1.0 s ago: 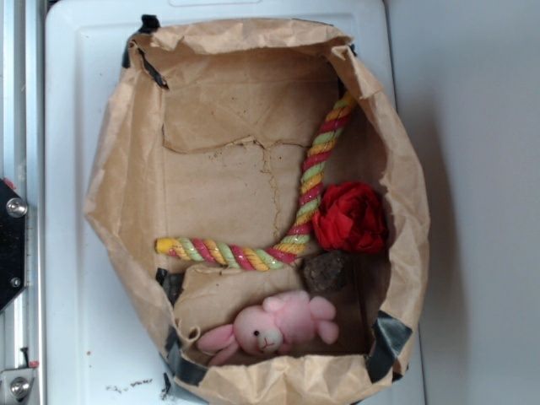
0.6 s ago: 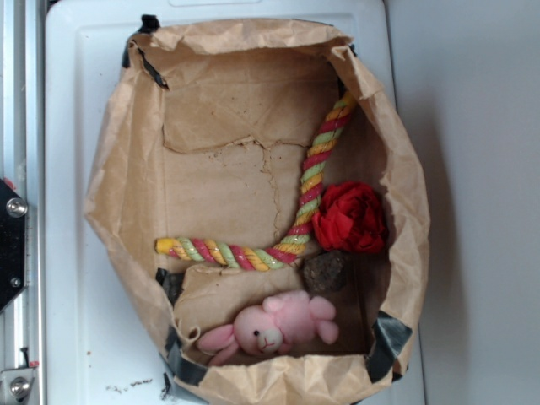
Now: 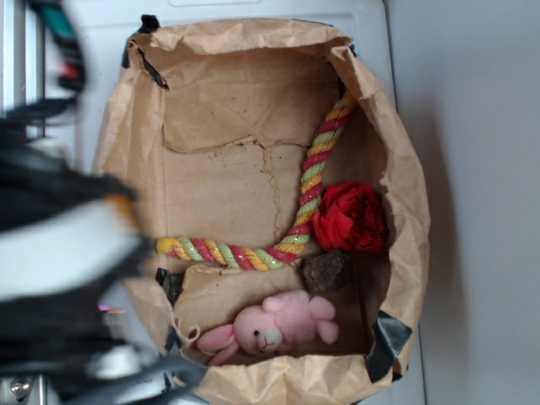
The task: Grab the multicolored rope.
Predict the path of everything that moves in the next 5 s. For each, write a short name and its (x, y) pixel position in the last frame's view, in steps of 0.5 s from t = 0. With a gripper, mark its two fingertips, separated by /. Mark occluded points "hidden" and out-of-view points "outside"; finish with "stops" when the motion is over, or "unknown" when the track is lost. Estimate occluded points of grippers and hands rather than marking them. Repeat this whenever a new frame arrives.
black robot gripper: outside (146, 233)/(217, 316) (203, 202)/(279, 282) (216, 168)/(294, 246) (211, 152)/(290, 230) (234, 148)/(313, 219) (257, 149)/(336, 211) (248, 152)/(333, 208) (233, 150)/(325, 203) (217, 146)/(317, 195) (199, 140)/(305, 177)

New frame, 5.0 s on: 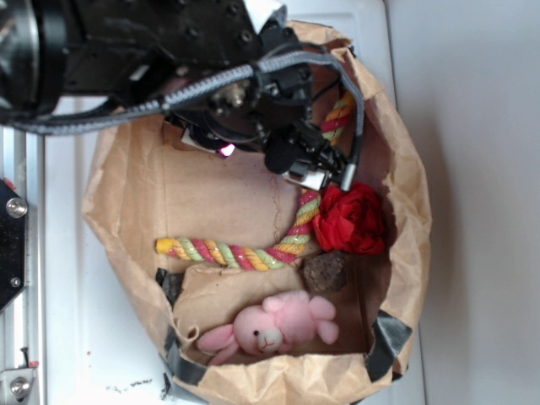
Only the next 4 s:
multicolored rope: (296, 231) (296, 231) (296, 231) (296, 232) (297, 234) (297, 236) (297, 237) (284, 233) (246, 207)
red paper flower: (351, 218) (351, 218) (352, 218) (351, 222) (349, 229) (348, 234) (348, 235) (348, 238) (342, 225)
dark brown rock: (325, 272) (325, 272) (325, 272) (323, 273) (321, 276) (319, 279) (320, 280) (325, 285) (327, 283)
black robot gripper: (199, 140)/(305, 177) (221, 134)/(329, 157) (245, 145)/(347, 161) (259, 160)/(352, 174) (270, 169)/(354, 183) (283, 177)/(352, 190) (305, 181)/(333, 188) (294, 168)/(320, 183) (264, 142)/(296, 170)

